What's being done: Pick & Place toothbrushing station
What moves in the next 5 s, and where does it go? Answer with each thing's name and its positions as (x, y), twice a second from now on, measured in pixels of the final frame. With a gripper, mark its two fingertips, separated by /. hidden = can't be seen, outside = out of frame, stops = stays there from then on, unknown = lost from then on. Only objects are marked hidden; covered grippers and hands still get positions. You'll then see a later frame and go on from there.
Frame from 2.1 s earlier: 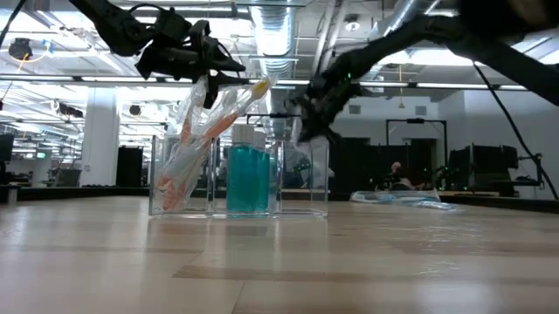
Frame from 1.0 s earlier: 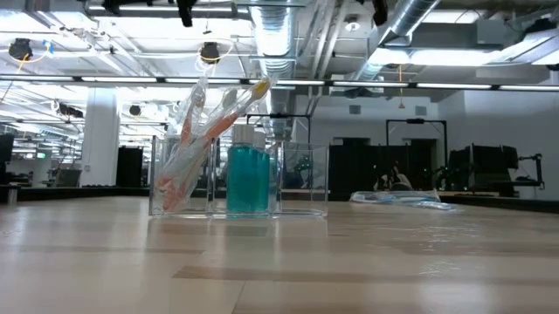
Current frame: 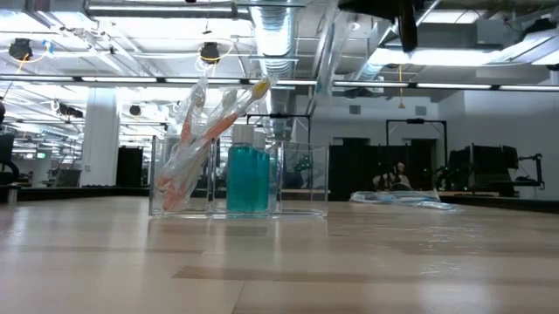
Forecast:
wrapped blue toothbrush: (328, 39) (313, 78) (300, 115) (294, 144) (293, 146) (296, 147) (301, 149) stops
robot's left gripper: outside outside outside outside outside outside outside outside outside (243, 34)/(244, 25) (237, 44)/(238, 36)
robot's right gripper: (339, 9)/(339, 9) (327, 36)/(327, 36) (308, 67)/(308, 67) (297, 97)/(297, 97) (294, 96)/(295, 98) (288, 68)/(294, 103) (311, 43)/(317, 74) (316, 12)/(321, 41) (316, 26)/(321, 46) (291, 66)/(302, 94) (256, 57)/(266, 83)

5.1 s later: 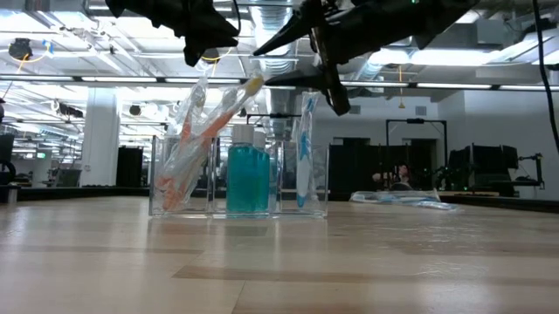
wrapped orange toothbrush with yellow head: (210, 134) (208, 132) (205, 112) (198, 118) (192, 124) (186, 129) stops
robot's left gripper: (237, 43)/(238, 35) (237, 43)/(237, 35) (237, 42)/(237, 33) (237, 41)/(238, 33) (237, 39)/(237, 31) (237, 39)/(237, 31) (237, 40)/(236, 31) (233, 52)/(234, 45) (226, 53)/(227, 47) (227, 56)/(229, 50) (240, 61)/(241, 55)
robot's right gripper: (256, 57)/(266, 83) (261, 71)/(262, 73) (248, 36)/(248, 37) (241, 50)/(241, 50) (213, 46)/(213, 47) (203, 5)/(214, 55) outside/(205, 26) outside/(241, 13) (309, 75)/(327, 87) (349, 132)/(369, 138) (331, 125)/(351, 133)

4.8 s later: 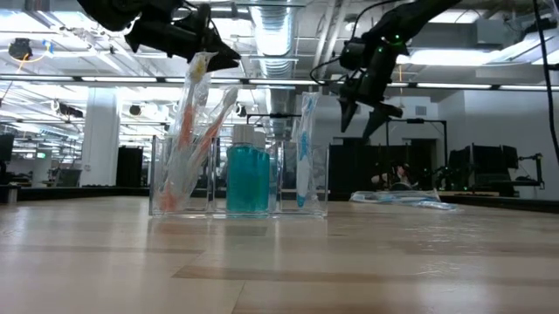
wrapped blue toothbrush: (393, 197) (393, 197) (393, 197) (393, 197) (393, 197) (393, 197) (392, 197) (375, 189) (325, 136) (312, 55) (325, 5)
robot's left gripper: (239, 64)/(240, 58) (240, 61)/(241, 55) (240, 58)/(241, 51) (241, 56)/(241, 49) (241, 54)/(241, 47) (241, 53)/(241, 46) (241, 53)/(241, 46) (241, 53)/(241, 46) (239, 56)/(239, 50) (240, 54)/(240, 48) (248, 47)/(248, 40)
robot's right gripper: (342, 132)/(362, 139) (334, 163)/(354, 168) (332, 170)/(350, 174) (345, 173)/(363, 176) (351, 181)/(369, 184) (354, 192)/(372, 196) (358, 193)/(364, 195) (358, 190)/(358, 190) (305, 118)/(305, 118) (299, 6)/(299, 6) outside

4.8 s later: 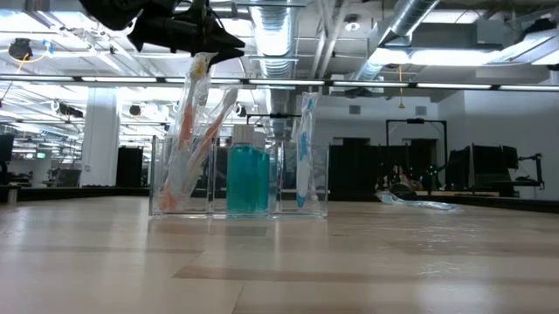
wrapped blue toothbrush: (325, 4) (325, 6) (307, 24) (284, 66) (284, 92) (296, 100) (304, 111) (306, 127) (305, 140) (302, 140) (285, 148)
robot's left gripper: (244, 52)/(244, 45) (253, 38)/(252, 30) (253, 33)/(252, 25) stops
robot's right gripper: outside outside outside (282, 24)/(282, 24) (298, 37)/(298, 37) (306, 44)/(306, 44) (310, 54)/(310, 54) (315, 72)/(315, 72) (318, 91)/(318, 91) (317, 97)/(317, 98) (291, 43)/(304, 81)

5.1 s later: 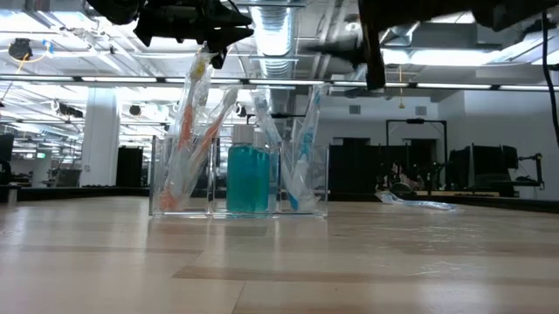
wrapped blue toothbrush: (418, 203) (418, 203) (418, 203) (418, 203) (418, 203) (418, 203) (418, 203) (418, 203) (397, 188) (335, 110) (299, 0)
robot's left gripper: (253, 31)/(251, 23) (255, 41)/(254, 33) (263, 69)/(263, 61) (263, 71)/(263, 63) (263, 67)/(262, 59) (263, 66)/(263, 58) (264, 64)/(263, 56) (264, 63)/(264, 55) (265, 62)/(264, 54) (257, 56)/(256, 49) (241, 14)/(239, 6)
robot's right gripper: (291, 13)/(301, 53) (348, 78)/(358, 90) (386, 129)/(398, 137) (380, 165)/(393, 170) (384, 182)/(398, 185) (391, 184)/(406, 186) (389, 189)/(403, 192) (393, 206)/(404, 208) (387, 197)/(387, 197) (327, 103)/(327, 103) outside

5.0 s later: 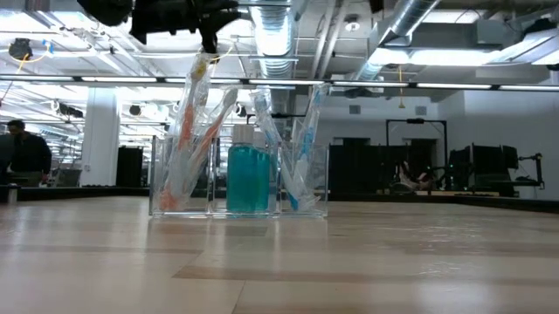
wrapped blue toothbrush: (299, 0) (308, 45) (310, 61) (316, 74) (320, 97) (306, 128) (291, 144) (289, 136) (289, 142) stops
wrapped orange toothbrush with yellow head: (184, 131) (184, 131) (188, 133) (200, 138) (206, 140) stops
robot's left gripper: (241, 14)/(239, 6) outside outside (267, 11)/outside (266, 15)/(264, 0) (267, 18)/(265, 4) (267, 19)/(265, 4) (267, 19)/(265, 4) (264, 25)/(263, 12) outside outside
robot's right gripper: outside (314, 12)/(314, 12) (316, 32)/(316, 32) (313, 50)/(313, 50) (321, 67)/(321, 67) (300, 95)/(300, 95) (292, 129)/(292, 130) (291, 71)/(295, 94) (299, 42)/(305, 80) outside outside

